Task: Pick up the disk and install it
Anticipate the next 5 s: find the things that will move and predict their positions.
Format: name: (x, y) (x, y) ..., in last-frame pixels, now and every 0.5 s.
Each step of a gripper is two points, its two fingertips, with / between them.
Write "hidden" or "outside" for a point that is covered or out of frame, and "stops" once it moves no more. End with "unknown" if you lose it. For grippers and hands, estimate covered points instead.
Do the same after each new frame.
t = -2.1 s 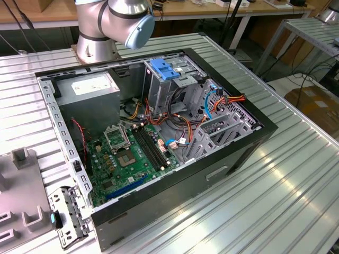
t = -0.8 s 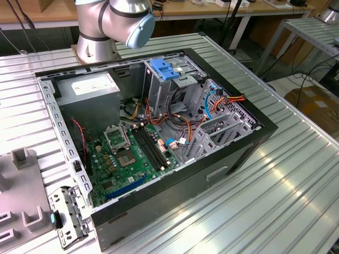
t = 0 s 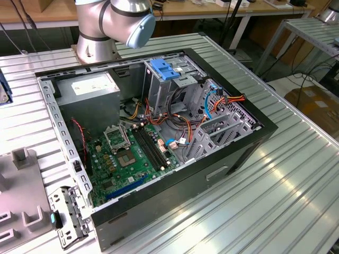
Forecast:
hard disk in blue caddy: (4, 90) (7, 82) (8, 75) (7, 71) (7, 66) (7, 63) (7, 63) (7, 63) (8, 63) (10, 65) (12, 66)

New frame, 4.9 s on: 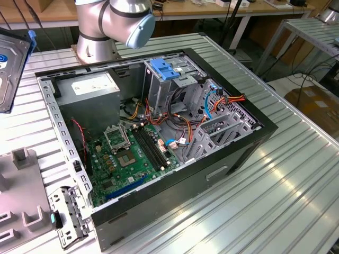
hard disk in blue caddy: (12, 66) (14, 64) (15, 63) (15, 63) (16, 63) (18, 61) (21, 58) (23, 55) (28, 53) (35, 51) (48, 50)
gripper: outside outside outside outside outside outside outside outside outside (23, 20)/(26, 30) (43, 19)/(47, 28)

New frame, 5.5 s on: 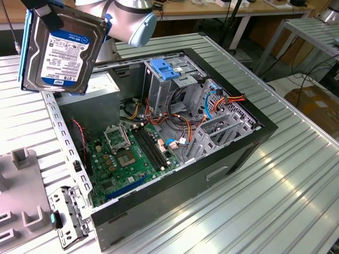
hard disk in blue caddy: (64, 49) (68, 50) (72, 51) (77, 52) (81, 52) (85, 53) (97, 52) (106, 53) (114, 56) (119, 61) (124, 63)
gripper: (54, 19)/(59, 28) (59, 20)/(63, 29) (61, 21)/(65, 29) (62, 22)/(66, 31) (67, 25)/(72, 34) (80, 24)/(85, 33) (93, 24)/(98, 32) (102, 24)/(107, 32) (109, 28)/(115, 36) (116, 33)/(123, 42) (122, 38)/(129, 47)

